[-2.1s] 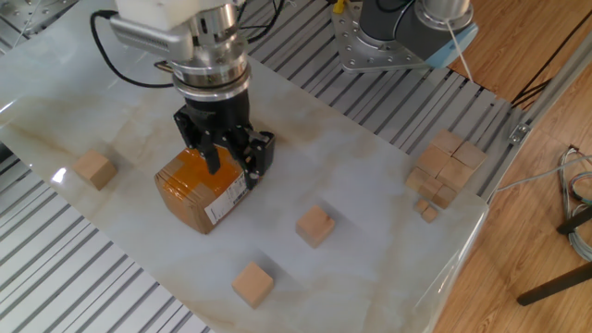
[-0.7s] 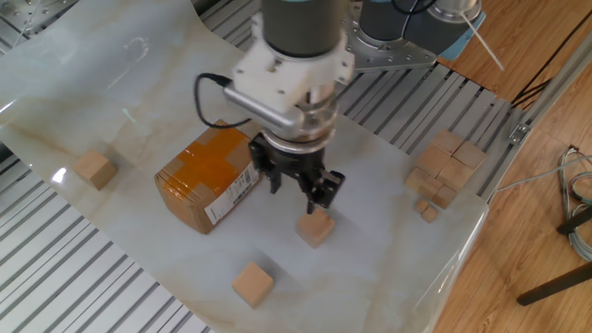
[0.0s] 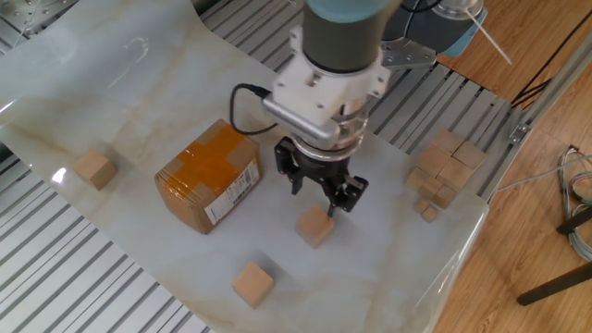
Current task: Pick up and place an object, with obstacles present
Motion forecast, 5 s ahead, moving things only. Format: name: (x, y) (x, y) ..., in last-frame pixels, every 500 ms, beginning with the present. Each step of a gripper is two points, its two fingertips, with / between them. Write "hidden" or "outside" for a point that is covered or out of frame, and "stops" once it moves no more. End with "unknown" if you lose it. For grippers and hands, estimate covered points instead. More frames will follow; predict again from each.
gripper: (331, 208)/(299, 188) (340, 211)/(309, 190) (336, 217)/(304, 195) (333, 218)/(303, 195) (330, 221)/(300, 196) (332, 225)/(303, 199) (333, 229)/(304, 203) (334, 232)/(305, 207) (331, 234)/(303, 210) (326, 235)/(300, 213) (311, 226)/(310, 225)

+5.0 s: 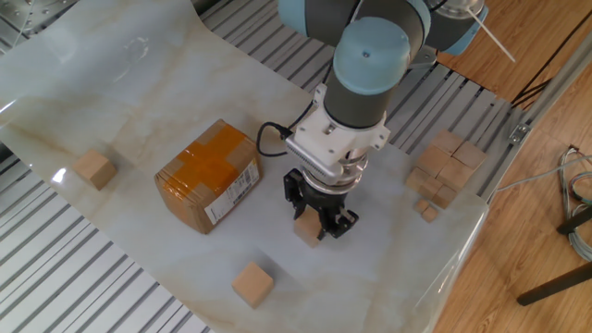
wooden cube: (313, 227) (313, 214) (313, 197) (314, 180) (315, 154) (308, 142) (300, 134) (267, 116) (228, 102) (206, 91) (178, 79)
gripper: (311, 226)/(310, 226) (312, 219)/(311, 219) (316, 196)/(315, 195) (313, 177)/(312, 176) (316, 155)/(315, 154) (308, 140)/(307, 140) (302, 134)/(301, 134) (272, 115)/(271, 115) (232, 101)/(232, 101) (202, 89)/(201, 89) (175, 78)/(175, 77)

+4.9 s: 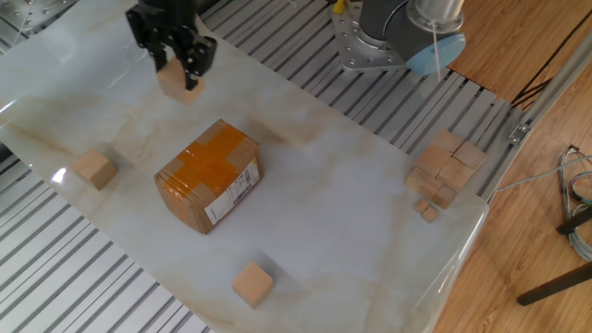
wooden cube: (181, 80) (166, 71) (157, 59) (159, 50) (162, 44) (153, 57) (158, 53) (155, 66) (154, 82) (154, 94) (155, 99)
gripper: (182, 81)/(181, 80) (165, 71)/(164, 70) (156, 59)/(156, 58) (156, 50)/(155, 50) (161, 42)/(160, 42) (152, 56)/(151, 56) (153, 52)/(153, 52) (155, 60)/(154, 60) (151, 81)/(151, 81) (154, 88)/(153, 87) (151, 100)/(151, 100)

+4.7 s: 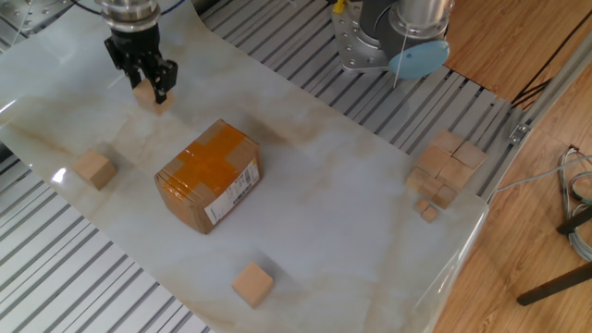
wooden cube: (154, 96) (155, 101) (157, 105) (158, 110) stops
gripper: (152, 96)/(151, 96) (151, 100)/(150, 99) (152, 108)/(152, 108) (156, 110)/(155, 110) (163, 118)/(149, 109) (166, 117)/(143, 105) (167, 110)/(142, 97) (162, 88)/(162, 88) (160, 84)/(160, 83) stops

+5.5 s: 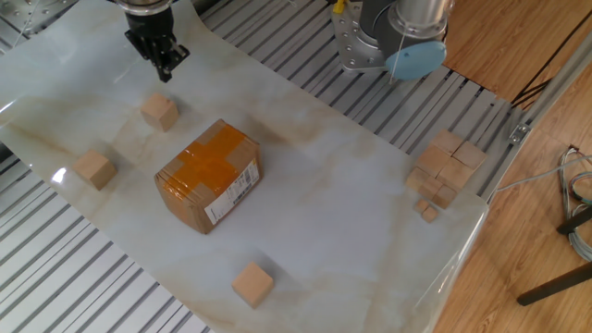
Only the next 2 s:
gripper: (166, 81)/(166, 80) (177, 71)/(176, 71) (172, 74)/(172, 73) (181, 71)/(180, 71) (180, 76)/(179, 75)

